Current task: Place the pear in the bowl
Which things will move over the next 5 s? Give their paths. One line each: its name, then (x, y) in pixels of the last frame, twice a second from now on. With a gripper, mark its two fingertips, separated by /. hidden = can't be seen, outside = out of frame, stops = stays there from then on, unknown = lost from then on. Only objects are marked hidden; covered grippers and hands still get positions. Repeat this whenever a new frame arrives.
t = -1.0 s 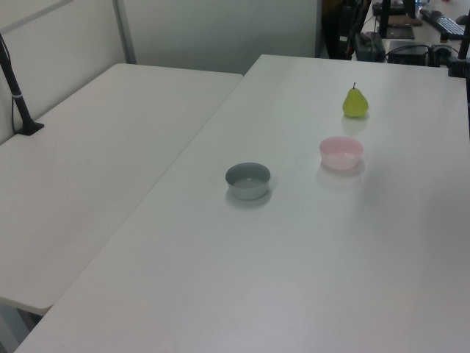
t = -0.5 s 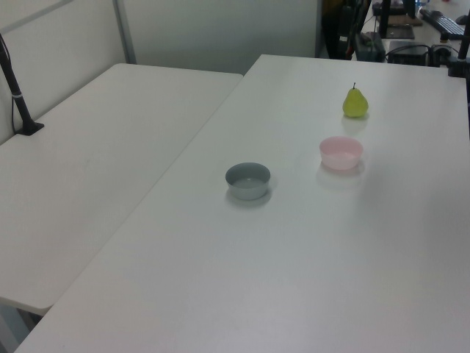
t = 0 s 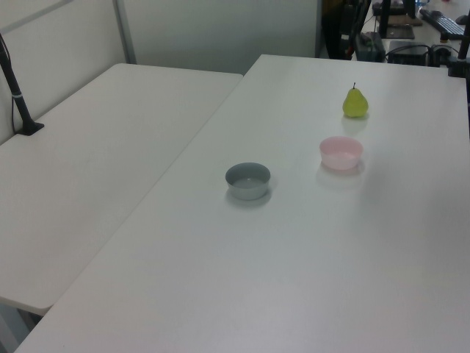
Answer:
green pear: (355, 104) (355, 104) (355, 104) (355, 104) (355, 104) (355, 104) (355, 104) (355, 98) (355, 75) (352, 50) (343, 42)
gripper: (352, 37)/(344, 49) (354, 30)/(357, 43) (371, 29)/(375, 43) (374, 52)/(374, 65) (369, 78)/(366, 92) (366, 90)/(363, 104) (360, 101)/(357, 114) (359, 100)/(357, 111) (358, 74)/(356, 85) (359, 47)/(358, 55) (347, 42)/(345, 52)

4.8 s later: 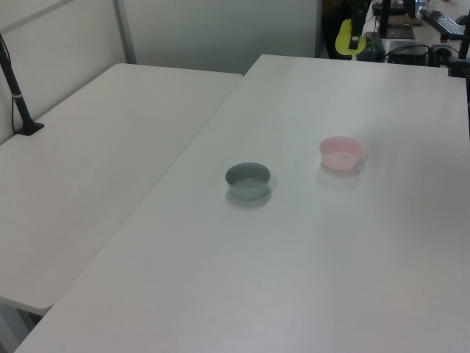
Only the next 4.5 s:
green pear: (350, 39) (334, 47) (338, 89) (341, 128) (337, 142) (339, 145) stops
gripper: (355, 41)/(354, 49) (339, 49)/(338, 59) (343, 97)/(345, 108) (344, 126)/(347, 138) (341, 139)/(344, 153) (341, 141)/(344, 155) (344, 134)/(347, 150) (344, 110)/(347, 126) (347, 66)/(343, 82) (351, 43)/(344, 56)

